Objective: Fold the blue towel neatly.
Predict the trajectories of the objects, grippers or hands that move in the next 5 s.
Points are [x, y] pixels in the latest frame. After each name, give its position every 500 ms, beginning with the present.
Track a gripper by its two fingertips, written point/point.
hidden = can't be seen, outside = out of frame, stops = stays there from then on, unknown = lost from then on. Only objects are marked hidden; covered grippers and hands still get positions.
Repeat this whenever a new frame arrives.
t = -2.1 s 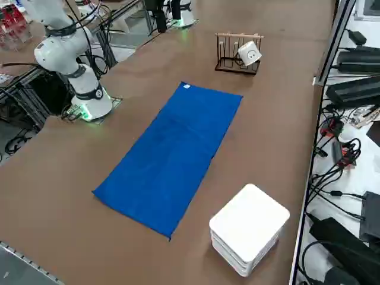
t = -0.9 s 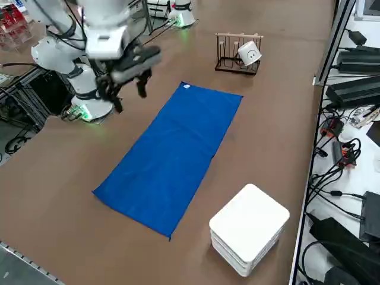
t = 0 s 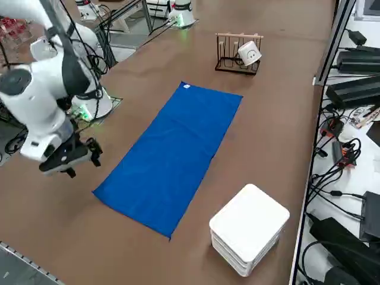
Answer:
blue towel: [170, 157] [170, 157] [170, 157] [170, 157] [170, 157] [170, 157] [174, 156] [178, 155] [182, 149] [187, 142] [189, 138]
gripper: [72, 175]/[98, 165] [76, 193]/[101, 183] [79, 197]/[102, 187] [83, 196]/[105, 187] [86, 198]/[105, 190] [94, 196]/[100, 194] [101, 191]/[102, 191] [121, 161]/[122, 160] [151, 128]/[152, 128] [167, 121]/[168, 120] [181, 110]/[181, 109]

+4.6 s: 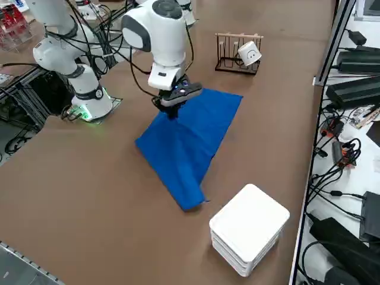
blue towel: [188, 141] [190, 137] [191, 131] [193, 125] [194, 118] [194, 116] [194, 114] stops
gripper: [172, 118]/[172, 118] [183, 107]/[183, 107] [190, 92]/[190, 92] [187, 79]/[188, 79] [187, 71]/[188, 71] [186, 65]/[186, 65] [185, 65]/[185, 65] [184, 68]/[185, 68] [182, 67]/[182, 67] [180, 71]/[180, 71] [182, 73]/[182, 73]

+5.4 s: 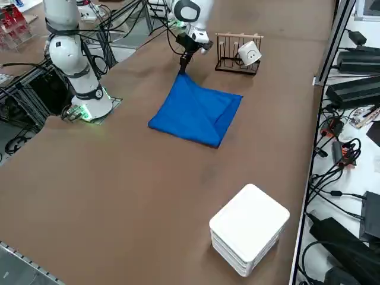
gripper: [182, 74]/[182, 74] [180, 75]/[183, 73] [190, 69]/[198, 64] [206, 75]/[218, 70] [219, 87]/[233, 84] [224, 93]/[238, 91] [224, 96]/[239, 95] [224, 97]/[238, 96] [223, 100]/[237, 99] [222, 101]/[236, 100] [223, 101]/[234, 100]

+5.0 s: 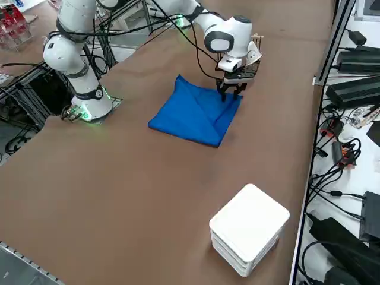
gripper: [223, 101]/[234, 100] [226, 101]/[232, 100] [229, 100]/[230, 100] [230, 98]/[231, 98] [234, 92]/[234, 92] [235, 87]/[235, 87] [237, 85]/[237, 85] [239, 84]/[240, 84] [241, 84]/[241, 84] stops

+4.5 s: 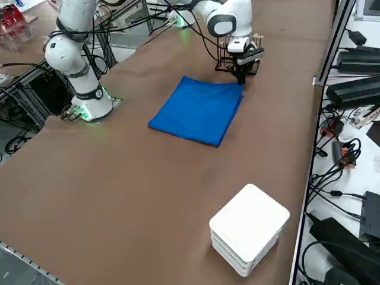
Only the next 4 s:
gripper: [241, 84]/[242, 84] [243, 85]/[244, 84] [238, 86]/[247, 82] [233, 77]/[247, 73] [230, 65]/[244, 60] [214, 67]/[228, 59] [191, 67]/[207, 55] [174, 47]/[192, 33] [161, 43]/[177, 29]

